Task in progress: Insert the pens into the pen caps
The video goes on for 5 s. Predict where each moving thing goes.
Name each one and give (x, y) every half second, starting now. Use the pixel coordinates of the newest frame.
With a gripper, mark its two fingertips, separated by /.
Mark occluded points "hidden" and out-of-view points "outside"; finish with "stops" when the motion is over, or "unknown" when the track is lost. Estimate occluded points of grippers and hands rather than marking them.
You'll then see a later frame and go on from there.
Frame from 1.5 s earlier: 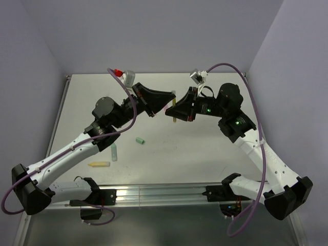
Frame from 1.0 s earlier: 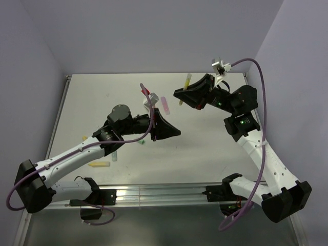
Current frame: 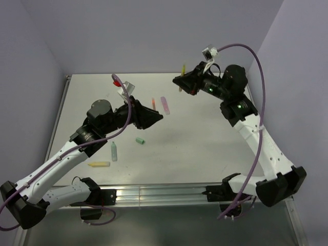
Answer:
thin yellow pen: (182, 77) (181, 88) (180, 99) (171, 104) stops
robot's left gripper: (158, 112)/(162, 115) (139, 101)/(147, 102) (138, 102)/(145, 103) (137, 103)/(145, 103) (138, 104)/(146, 104) (118, 119)/(126, 115) (109, 141)/(116, 135) (109, 144)/(116, 138) (109, 149)/(116, 142) (111, 150)/(118, 144) (113, 150)/(118, 145)
robot's right gripper: (173, 79)/(175, 78) (179, 93)/(181, 93) (178, 102)/(179, 102) (175, 106)/(178, 106) (175, 106)/(179, 107) (178, 102)/(183, 102) (175, 103)/(179, 103) (174, 102)/(178, 102) stops

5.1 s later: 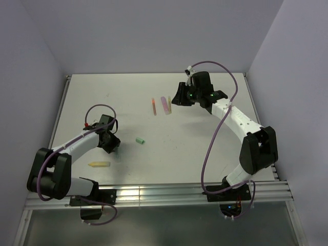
green highlighter: (116, 152) (118, 152) (119, 152) (120, 151) (123, 147) (126, 129) (139, 113) (146, 110) (151, 110) (153, 110) (155, 109)
robot's left gripper: (114, 150)/(118, 146) (114, 149)/(120, 143) (113, 151)/(119, 146) (115, 150)/(122, 146) (118, 150)/(121, 148) (124, 129)/(128, 127) (136, 108)/(139, 106) (143, 105)/(146, 103) (146, 105)/(150, 103) (149, 105)/(152, 103) (146, 105)/(152, 101)
robot's right gripper: (172, 102)/(176, 102) (172, 102)/(175, 102) (172, 102)/(175, 102) (171, 102)/(175, 102) (170, 103)/(173, 103) (159, 107)/(162, 107) (149, 114)/(153, 113) (147, 114)/(151, 113) (146, 115)/(150, 114) (148, 115)/(149, 115) (149, 114)/(150, 114)

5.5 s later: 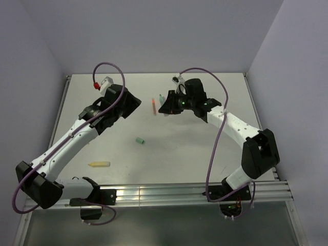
green highlighter: (163, 105) (170, 104) (170, 105) (170, 105) (170, 105) (170, 105) (168, 106) (162, 108) (158, 103) (155, 101) (156, 101)
green cap: (140, 140) (140, 140) (140, 140) (140, 140) (140, 140) (140, 140) (142, 132) (144, 89) (146, 78) (150, 77) (153, 81)
robot's left gripper: (133, 107)/(140, 101) (134, 136)/(139, 130) (136, 140)/(141, 135) (138, 139)/(143, 134) (137, 140)/(143, 135) (139, 141)/(141, 139) (140, 135)/(143, 133) (143, 88)/(145, 86) (148, 72)/(148, 71) (151, 76)/(150, 77) (156, 81)/(155, 81)
robot's right gripper: (159, 111)/(161, 111) (165, 109)/(167, 109) (165, 110)/(167, 110) (166, 110)/(168, 110) (166, 110)/(167, 110) (165, 111)/(167, 111) (164, 112)/(166, 112) (157, 114)/(158, 114) (150, 109)/(150, 108) stops

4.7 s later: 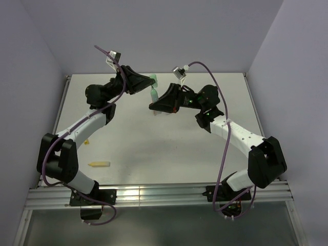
green highlighter: (155, 101) (156, 100) (159, 101) (161, 103) (163, 105) (164, 106) (164, 105) (164, 103) (166, 100) (171, 96) (182, 90)
green cap: (154, 80) (153, 81) (157, 85) (159, 88) (161, 91) (162, 91) (162, 92) (161, 90) (163, 86) (170, 82) (182, 81)
robot's left gripper: (155, 80)/(154, 80) (155, 81)/(154, 81) (159, 85)/(158, 85) (160, 88)/(159, 89) (164, 91)/(163, 93) (165, 92)/(164, 94) (166, 93)/(166, 95) (165, 90)/(165, 93) (166, 83)/(166, 86) (144, 53)/(155, 62) (128, 89)/(143, 88)
robot's right gripper: (149, 107)/(149, 106) (151, 106)/(150, 105) (153, 107)/(153, 106) (155, 109)/(154, 108) (157, 113)/(156, 111) (158, 112)/(156, 111) (158, 113)/(157, 111) (158, 111)/(156, 109) (158, 107)/(156, 105) (162, 102)/(161, 100) (177, 95)/(179, 96)

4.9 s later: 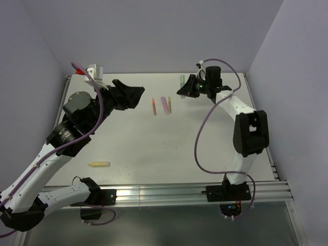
green highlighter: (182, 89) (182, 98) (180, 103) stops
green cap: (182, 79) (182, 91) (179, 97) (177, 100) (177, 100) (177, 100) (177, 100) (177, 100) (177, 100) (177, 100) hidden
thick yellow highlighter: (99, 164) (99, 164) (99, 164) (99, 164) (99, 164) (99, 164) (99, 164) (99, 164) (101, 158) (112, 139) (134, 116)
robot's left gripper: (128, 87)/(142, 87) (130, 97)/(144, 98) (131, 99)/(145, 99) (131, 101)/(144, 99) (106, 124)/(114, 112) (96, 157)/(100, 144) (93, 164)/(96, 151) (94, 168)/(97, 156) (97, 164)/(98, 161) (107, 130)/(109, 127) (131, 114)/(134, 112)
robot's right gripper: (177, 93)/(178, 93) (178, 104)/(180, 104) (177, 108)/(180, 109) (180, 112)/(185, 113) (182, 103)/(187, 104) (179, 103)/(184, 104) (178, 102)/(183, 104) (178, 103)/(183, 104) (178, 103)/(183, 104) (169, 106)/(173, 107) (150, 113)/(153, 113)

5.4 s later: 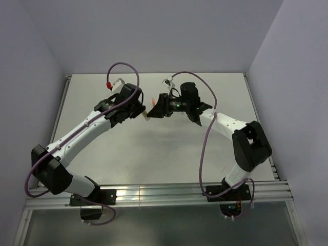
thick yellow highlighter: (143, 113) (151, 111) (153, 111) (155, 108) (158, 105) (159, 105) (159, 105) (159, 105) (159, 105) (159, 106) (157, 108)
yellow cap: hidden hidden hidden (86, 140) (86, 140) (86, 140) (86, 140) (86, 140) (86, 140) (94, 133) (105, 125)
robot's left gripper: (140, 109)/(143, 107) (149, 108)/(151, 106) (150, 108)/(153, 106) (115, 98)/(123, 88) (75, 139)/(81, 131) (77, 142)/(85, 135) (78, 140)/(86, 134) (80, 141)/(87, 136) (81, 142)/(87, 138) (93, 136)/(93, 135) (109, 111)/(110, 111)
robot's right gripper: (147, 116)/(150, 115) (146, 117)/(150, 116) (148, 116)/(149, 116) (150, 116)/(152, 116) (154, 113)/(156, 112) (155, 112)/(157, 112) (156, 112)/(157, 112) (156, 112)/(157, 112) (156, 112)/(157, 112) (156, 112)/(157, 112) (149, 120)/(150, 120)

